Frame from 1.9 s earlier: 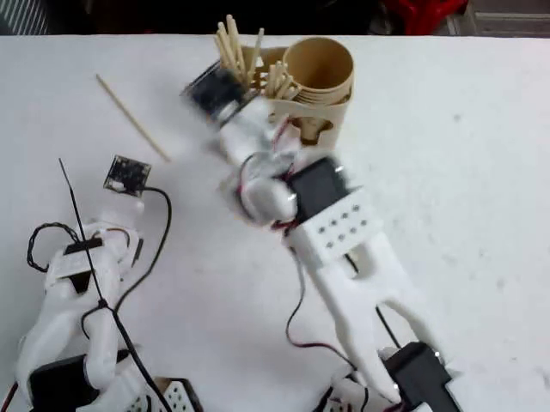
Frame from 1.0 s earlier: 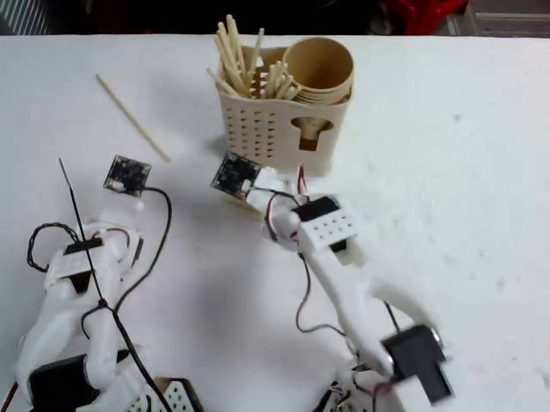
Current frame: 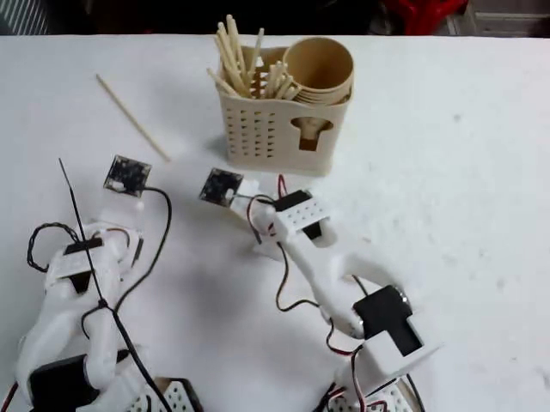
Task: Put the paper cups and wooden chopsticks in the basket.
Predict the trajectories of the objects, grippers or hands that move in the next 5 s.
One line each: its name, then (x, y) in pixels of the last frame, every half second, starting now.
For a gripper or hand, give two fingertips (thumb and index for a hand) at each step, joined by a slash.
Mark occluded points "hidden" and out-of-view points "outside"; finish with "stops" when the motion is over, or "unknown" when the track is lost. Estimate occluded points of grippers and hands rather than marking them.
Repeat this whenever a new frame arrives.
right gripper: (266, 234)/(274, 219) (264, 232)/(276, 213) (263, 237)/(274, 217) (264, 236)/(271, 223) (268, 226)/(272, 221) (257, 157)/(262, 152) (244, 58)/(251, 55) (240, 46)/(247, 43) (237, 37)/(244, 33) (234, 42)/(260, 33) (260, 76)/(286, 67)

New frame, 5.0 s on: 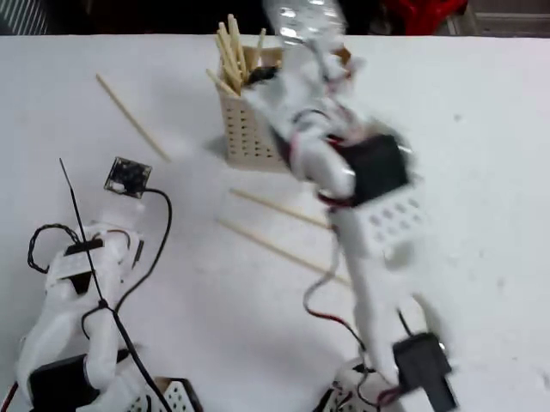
wooden chopstick: hidden (332, 115) (332, 115) (332, 115) (332, 115) (352, 93) (362, 82) (362, 82) (363, 82) (373, 100) (422, 125)
right gripper: (260, 76)/(286, 67) (411, 116)/(431, 104) (404, 120)/(424, 111) (378, 122)/(400, 118) (376, 125)/(393, 123) (382, 129)/(398, 127) (380, 124)/(398, 121) (375, 119)/(393, 115) (377, 118)/(389, 115) (381, 122)/(388, 120) (417, 126)/(424, 124)
hand on the right: outside outside (447, 410)/(453, 400) (385, 409)/(418, 367) (398, 410)/(416, 383) outside outside (425, 406)/(426, 361) (430, 409)/(438, 380) outside outside

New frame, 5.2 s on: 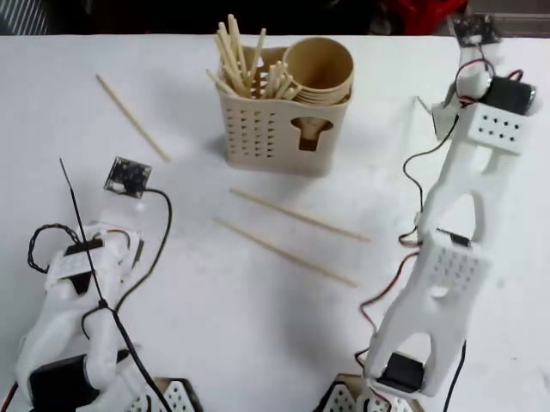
wooden chopstick: (450, 134) (366, 226) (366, 226) (369, 226) (376, 221) (394, 178) (327, 57) hidden hidden hidden (266, 103)
right gripper: (441, 126)/(448, 124) (378, 180)/(395, 170) (368, 206)/(392, 197) (367, 205)/(382, 201) (371, 198)/(380, 197) (390, 173)/(397, 172) (323, 72)/(333, 70) (274, 53)/(282, 51) (263, 50)/(274, 47) (261, 59)/(284, 52) (268, 114)/(289, 103)

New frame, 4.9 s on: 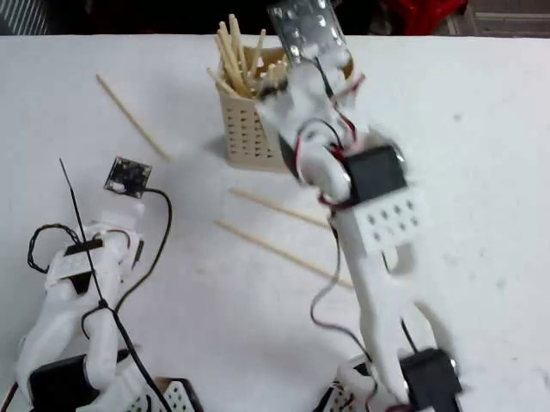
wooden chopstick: (286, 254) (286, 254) (286, 254) (286, 254) (286, 254) (286, 255) (286, 256) (284, 261) (265, 142) (251, 46) hidden
right gripper: (269, 93)/(291, 83) (263, 200)/(278, 183) (266, 231)/(278, 211) (272, 232)/(282, 212) (272, 233)/(283, 214) (265, 242)/(273, 226) (257, 250)/(264, 238) (260, 249)/(264, 243) (253, 139)/(260, 134) (247, 50)/(255, 45) (238, 42)/(247, 37)

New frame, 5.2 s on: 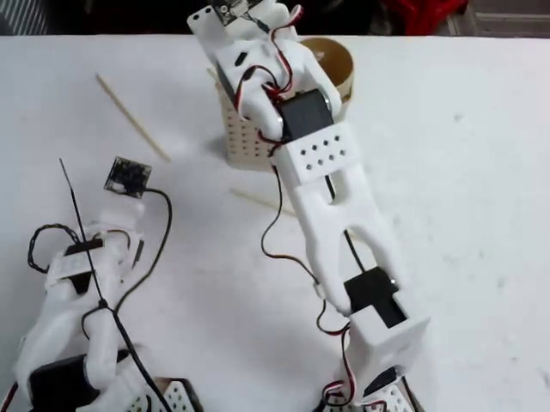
wooden chopstick: (300, 215) (300, 215) (300, 215) (300, 215) (300, 215) (300, 215) hidden hidden (276, 141) (253, 62) (248, 78)
right gripper: (234, 39)/(243, 33) (243, 80)/(260, 69) (256, 137)/(273, 121) (271, 200)/(283, 182) (275, 212)/(284, 194) (276, 212)/(281, 202) (273, 203)/(277, 196) (270, 193)/(274, 187) (264, 139)/(270, 134) (249, 65)/(256, 60) (244, 56)/(259, 48)

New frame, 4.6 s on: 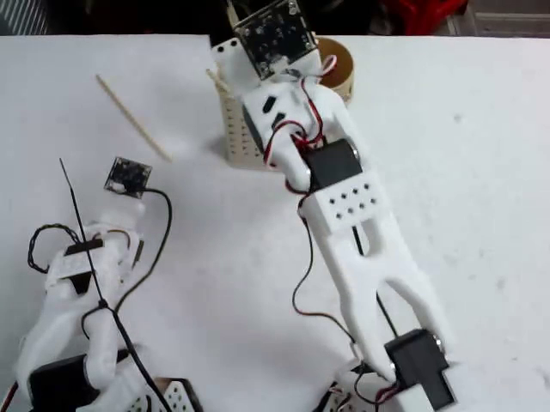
wooden chopstick: (250, 51) (247, 82) (247, 96) stops
left gripper: (131, 244)/(123, 242) (131, 244)/(123, 242) (131, 244)/(123, 242) (131, 240)/(123, 239) (133, 229)/(126, 227) (140, 213)/(132, 212) (152, 228)/(143, 227) (131, 223)/(110, 225) (124, 169)/(94, 173) (137, 91)/(107, 94) (145, 115)/(123, 124)
right gripper: (247, 55)/(254, 51) (243, 57)/(260, 48) (249, 89)/(268, 78) (271, 167)/(288, 156) (294, 234)/(308, 225) (309, 275)/(319, 269) (319, 278)/(327, 273) (322, 283)/(330, 278) stops

